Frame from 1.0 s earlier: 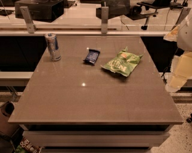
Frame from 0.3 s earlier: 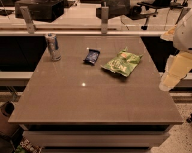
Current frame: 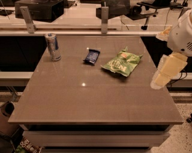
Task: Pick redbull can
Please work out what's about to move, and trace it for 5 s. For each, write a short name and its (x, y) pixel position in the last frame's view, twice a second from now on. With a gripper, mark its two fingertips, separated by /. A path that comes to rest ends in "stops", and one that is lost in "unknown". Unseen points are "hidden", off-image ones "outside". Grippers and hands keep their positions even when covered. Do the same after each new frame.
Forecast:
robot gripper with yellow fingers: (154, 87)/(157, 36) (136, 83)/(146, 37) (115, 78)/(133, 39) (93, 69)/(119, 38) (84, 64)/(112, 36) (83, 62)/(111, 35) (81, 58)/(107, 34) (77, 53)/(103, 32) (71, 49)/(99, 27) (63, 49)/(89, 28) (57, 49)/(82, 30)

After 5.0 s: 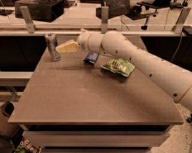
silver and blue Red Bull can: (53, 47) (53, 47) (53, 47) (53, 47) (52, 48) (50, 48) (49, 49) (49, 47) (50, 42) (52, 33) (54, 23)
robot gripper with yellow fingers: (57, 49)/(82, 30) (50, 49)/(75, 30) (43, 50)/(68, 30) (39, 49)/(61, 32) (39, 45)/(52, 36) (39, 44)/(50, 36) (40, 43)/(47, 37) (40, 42)/(47, 36) (41, 36)/(49, 30) (42, 28)/(50, 20) (44, 19)/(52, 10)

